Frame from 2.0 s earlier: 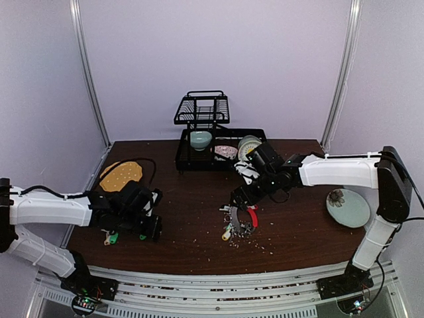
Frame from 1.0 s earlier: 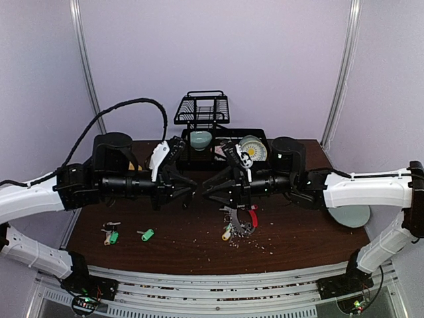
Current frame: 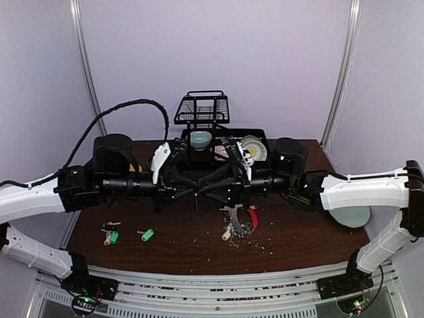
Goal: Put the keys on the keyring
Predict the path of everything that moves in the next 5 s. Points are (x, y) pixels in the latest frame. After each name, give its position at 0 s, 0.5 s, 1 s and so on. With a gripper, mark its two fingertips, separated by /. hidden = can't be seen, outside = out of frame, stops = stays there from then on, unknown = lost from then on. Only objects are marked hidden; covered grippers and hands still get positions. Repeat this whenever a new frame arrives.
large keyring with red handle: (240, 221) (240, 221) (240, 221) (240, 220) (240, 219) (231, 223) (221, 226) (221, 226) (215, 227) (200, 234) (192, 238)
key with black tag: (196, 201) (198, 199) (197, 202) (199, 198) (241, 200) hidden (206, 209) (245, 197) (269, 187) (266, 187) (264, 190)
left gripper: (197, 189)/(198, 186) (195, 188)/(201, 182) (195, 190)/(201, 184) (194, 191)/(200, 184) (186, 195)/(191, 189) (175, 214)/(181, 209) (178, 223)/(184, 219) (197, 222)/(205, 219) (198, 227)/(206, 225) (182, 246)/(198, 240) (177, 266)/(196, 257)
right gripper: (199, 181)/(199, 191) (201, 183)/(199, 191) (201, 186)/(200, 191) (203, 185)/(204, 189) (241, 197)/(244, 201) (231, 212)/(237, 219) (211, 203)/(215, 208) (248, 191)/(251, 195) (269, 183)/(271, 187) (267, 182)/(269, 186) (267, 185)/(268, 189)

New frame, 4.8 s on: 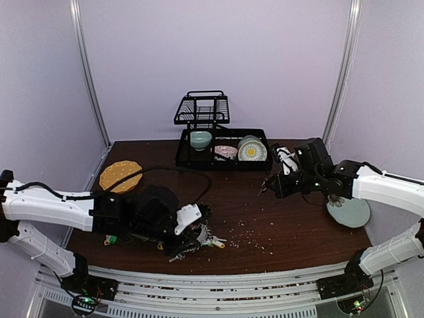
large keyring with red handle: (192, 238) (193, 237) (192, 238) (191, 238) (189, 238) (189, 238) (189, 238) (190, 229) (193, 204) (188, 213) (184, 220)
key with black tag: (263, 187) (266, 192) (266, 191) (265, 191) (267, 193) (267, 193) (267, 193) (261, 198) (243, 215) (237, 229) (236, 234)
left gripper: (174, 256)/(195, 248) (180, 277)/(197, 268) (178, 272)/(195, 263) (176, 266)/(193, 258) (178, 253)/(196, 246) (182, 250)/(199, 244) (180, 250)/(197, 243) (179, 237)/(194, 230) (188, 202)/(194, 197) (182, 219)/(190, 213) (176, 232)/(186, 226)
right gripper: (266, 182)/(268, 186) (268, 188)/(269, 191) (268, 188)/(269, 191) (268, 188)/(269, 191) (268, 189)/(270, 192) (268, 189)/(270, 192) (268, 189)/(270, 192) (262, 194)/(264, 197) (245, 210)/(246, 213) (239, 224)/(241, 227) (237, 230)/(239, 233)

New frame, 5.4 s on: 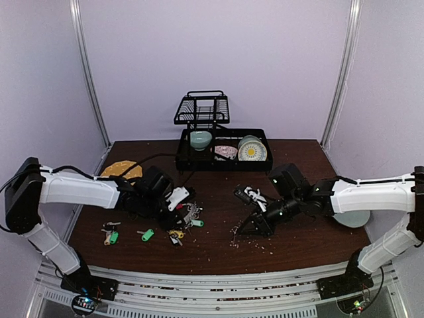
large keyring with red handle: (184, 219) (183, 219) (183, 219) (183, 219) (183, 219) (188, 219) (207, 219) (202, 225) (198, 237) stops
key with black tag: (235, 235) (236, 235) (236, 236) (237, 236) (236, 236) (234, 233) (226, 214) (222, 213) (219, 219) (218, 224) (219, 227)
left gripper: (173, 229)/(184, 225) (169, 231)/(180, 227) (172, 233)/(184, 229) (174, 238)/(184, 231) (175, 240)/(184, 232) (177, 233)/(185, 226) (192, 212)/(196, 209) (186, 223)/(191, 219) (176, 252)/(185, 249) (170, 254)/(181, 251) (177, 252)/(187, 249)
right gripper: (237, 231)/(238, 233) (238, 231)/(240, 234) (238, 231)/(240, 234) (238, 231)/(240, 234) (238, 231)/(240, 234) (236, 228)/(238, 231) (229, 210)/(230, 213) (224, 208)/(226, 212) (222, 215)/(223, 218) (221, 220)/(222, 222) (221, 222)/(222, 225)

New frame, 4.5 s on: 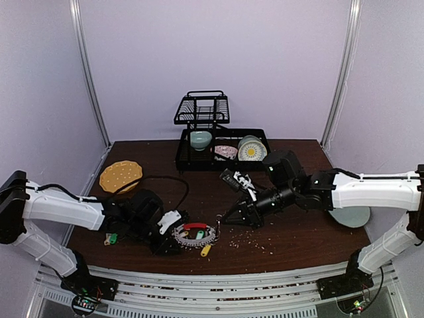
large keyring with red handle: (195, 237) (196, 237) (197, 237) (197, 238) (197, 238) (197, 238) (195, 243) (196, 242) (191, 234) (188, 231) (188, 231)
key with black tag: (218, 225) (219, 227) (219, 228) (219, 228) (219, 228) (219, 228) (220, 228) (225, 231) (229, 231) stops
left gripper: (170, 254)/(180, 251) (178, 252)/(187, 248) (178, 253)/(187, 249) (178, 254)/(187, 250) (181, 246)/(188, 243) (183, 238)/(190, 234) (179, 237)/(187, 233) (182, 253)/(193, 249) (179, 239)/(190, 234) (178, 218)/(190, 214) (174, 223)/(184, 219)
right gripper: (221, 220)/(222, 223) (221, 223)/(222, 225) (221, 223)/(222, 226) (221, 223)/(223, 226) (221, 223)/(223, 226) (221, 223)/(223, 226) (222, 224)/(223, 226) (227, 227)/(228, 229) (231, 226)/(233, 229) stops

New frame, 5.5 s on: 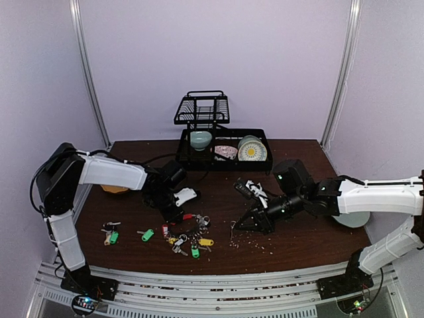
large keyring with red handle: (188, 231) (189, 204) (183, 179) (181, 166) (186, 184) (184, 233) (178, 237) stops
key with black tag: (232, 231) (233, 230) (233, 228) (234, 226) (235, 221) (237, 224) (238, 227) (237, 228) (239, 228) stops
left gripper: (174, 223)/(182, 219) (178, 202)/(184, 197) (178, 184)/(182, 179) (173, 173)/(177, 168) (172, 186)/(176, 181) (170, 225)/(176, 219) (164, 232)/(173, 227) (169, 245)/(180, 242) (180, 251)/(192, 250) (188, 236)/(199, 234) (186, 235)/(197, 232)
right gripper: (234, 226)/(235, 229) (234, 225)/(236, 228) (235, 224)/(236, 227) (236, 222)/(237, 224) (238, 217)/(239, 220) (239, 220)/(241, 223) (240, 223)/(242, 226) (239, 224)/(241, 227) stops

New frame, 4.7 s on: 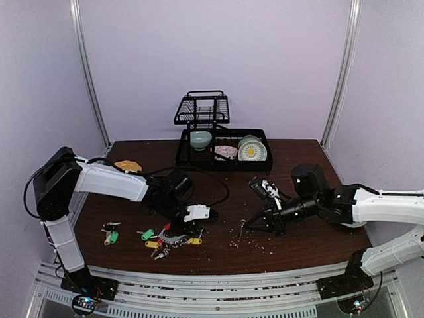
large keyring with red handle: (178, 235) (176, 235) (174, 235) (202, 223) (203, 224) (211, 219) (218, 213) (215, 213) (209, 215) (209, 218) (212, 216)
key with black tag: (241, 229) (240, 232) (239, 244) (233, 227) (229, 219) (231, 220) (234, 221) (239, 232) (246, 245) (249, 252) (249, 252)
left gripper: (189, 235)/(199, 233) (183, 234)/(195, 231) (178, 233)/(190, 228) (193, 218)/(198, 214) (204, 207)/(205, 203) (208, 204)/(209, 201) (211, 202)/(212, 199) (210, 203)/(211, 199) stops
right gripper: (243, 225)/(244, 227) (241, 228)/(243, 230) (239, 241)/(242, 243) (235, 222)/(236, 224) (232, 212)/(233, 214) (234, 213)/(235, 215) (236, 214)/(237, 216) (240, 222)/(243, 225) (245, 233)/(251, 236) (235, 213)/(237, 223) (220, 192)/(218, 205)

